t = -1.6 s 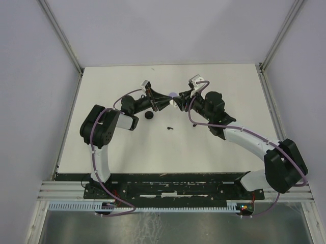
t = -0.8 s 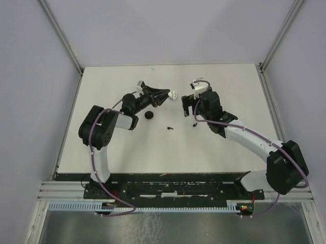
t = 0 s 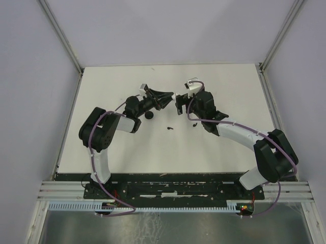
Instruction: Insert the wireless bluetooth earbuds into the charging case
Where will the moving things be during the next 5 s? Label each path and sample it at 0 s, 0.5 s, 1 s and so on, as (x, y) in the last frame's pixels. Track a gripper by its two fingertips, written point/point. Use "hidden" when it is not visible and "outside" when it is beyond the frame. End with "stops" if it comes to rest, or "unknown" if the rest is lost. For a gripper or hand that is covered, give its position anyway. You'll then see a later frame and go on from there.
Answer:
white charging case: (174, 96) (168, 92) (163, 87) hidden hidden hidden hidden hidden (155, 100) stops
black charging case: (149, 115) (149, 115) (149, 115) (149, 115) (149, 115) (149, 115) hidden hidden (171, 117) stops
robot's left gripper: (174, 96)/(174, 94) (171, 97)/(171, 95) (157, 88)/(157, 85) (155, 91)/(156, 89) (153, 93)/(154, 91) (153, 97)/(154, 95) (152, 98)/(155, 94) (149, 99)/(152, 94) (147, 99)/(150, 93) stops
robot's right gripper: (176, 103)/(192, 97) (181, 101)/(197, 96) (172, 113)/(186, 106) (149, 119)/(161, 110) (144, 119)/(155, 110) (144, 119)/(153, 110) (147, 118)/(154, 112) (153, 121)/(158, 115) (167, 121)/(174, 111) (164, 115)/(177, 108) (163, 115)/(176, 109)

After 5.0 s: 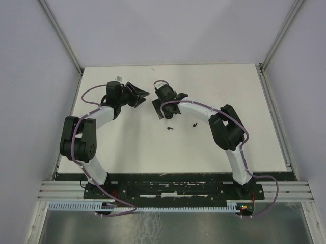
black charging case: (169, 115) hidden hidden (175, 111) (175, 111) (176, 111) (176, 111) (176, 113) (174, 113) (171, 112) (171, 112)
robot's left gripper: (145, 99)/(148, 93) (145, 102)/(148, 96) (145, 101)/(148, 96) (145, 102)/(148, 96) (144, 102)/(148, 96) (145, 102)/(148, 96) (145, 102)/(148, 96) (147, 101)/(150, 96) (159, 104)/(161, 99) (165, 108)/(167, 103) (167, 112)/(169, 107)
robot's right gripper: (162, 115)/(176, 109) (164, 116)/(175, 111) (166, 117)/(177, 112) (181, 116)/(193, 112) (178, 115)/(191, 111) (170, 112)/(183, 107) (171, 114)/(181, 110) (175, 114)/(180, 112) (170, 112)/(176, 107) (169, 115)/(174, 110) (169, 117)/(174, 112)

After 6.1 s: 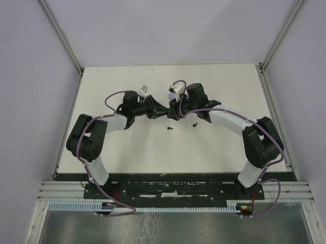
robot's left gripper: (168, 113)/(169, 111) (168, 111)/(169, 110) (168, 111)/(169, 109) (169, 107)/(170, 106) (171, 108)/(172, 107) (171, 109)/(172, 107) (170, 109)/(172, 107) (170, 109)/(172, 106) (170, 108)/(172, 105) stops
robot's right gripper: (168, 116)/(173, 111) (169, 113)/(178, 105) (178, 101)/(191, 95) (170, 113)/(180, 106) (169, 115)/(176, 109) (170, 113)/(176, 109) (170, 113)/(176, 108) (170, 113)/(176, 108) (170, 113)/(176, 108) (169, 113)/(178, 107) (176, 102)/(190, 95)

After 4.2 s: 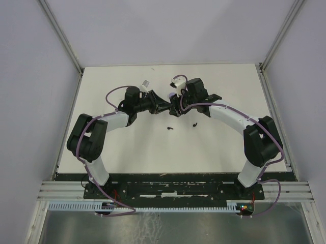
black charging case: (172, 107) (172, 107) (172, 107) (172, 107) (162, 100) (149, 102) (148, 103) stops
robot's left gripper: (170, 107)/(172, 105) (171, 106)/(172, 105) (171, 106)/(172, 105) (170, 106)/(171, 104) (159, 99)/(160, 97) (146, 100)/(146, 98) (145, 102)/(146, 100) stops
robot's right gripper: (170, 113)/(176, 108) (171, 110)/(183, 102) (177, 103)/(191, 96) (176, 107)/(191, 101) (178, 111)/(192, 106) (169, 130)/(177, 123) (167, 130)/(173, 124) (167, 131)/(173, 125) (166, 133)/(172, 128) (163, 136)/(170, 130) (165, 133)/(171, 128)

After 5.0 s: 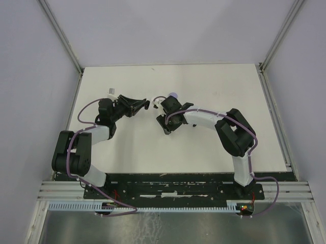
black charging case: (147, 105) (147, 105) (147, 105) (147, 105) (147, 105) (147, 105) (147, 105) (147, 105) (147, 105) (148, 104) (155, 104)
robot's left gripper: (144, 103)/(144, 101) (144, 103)/(144, 101) (144, 103)/(144, 101) (144, 103)/(144, 101) (144, 103)/(144, 101) (144, 103)/(144, 101) (143, 103)/(144, 101) (143, 103)/(144, 101) (143, 103)/(144, 101) (144, 103)/(145, 101) (157, 104)/(157, 102)
robot's right gripper: (165, 133)/(172, 128) (164, 130)/(169, 126) (165, 130)/(169, 127) (166, 129)/(171, 125) (168, 127)/(173, 124) (169, 126)/(173, 123) (169, 126)/(173, 124) (169, 126)/(173, 124) (171, 126)/(174, 125) (172, 119)/(174, 118) (173, 102)/(175, 100)

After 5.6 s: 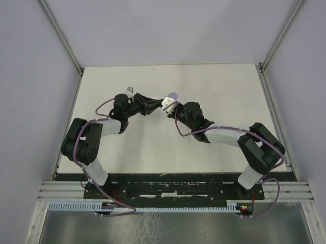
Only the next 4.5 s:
black charging case: (162, 104) (164, 103) (165, 103) (166, 103) (166, 103) (166, 103) (166, 103) (167, 102) (168, 101) (168, 99)
robot's left gripper: (160, 104)/(161, 101) (162, 104)/(162, 102) (163, 103)/(163, 101) (163, 104)/(163, 101) (163, 104)/(163, 102) (163, 103)/(163, 101) (163, 103)/(163, 100) (164, 102)/(164, 100) (164, 100)/(165, 97) (165, 98)/(165, 95)
robot's right gripper: (168, 105)/(169, 103) (162, 100)/(163, 98) (162, 101)/(163, 99) (164, 102)/(164, 100) (164, 103)/(165, 101) (164, 103)/(165, 101) (164, 103)/(165, 101) (165, 104)/(166, 102) (165, 104)/(167, 101) (168, 100)/(177, 90)

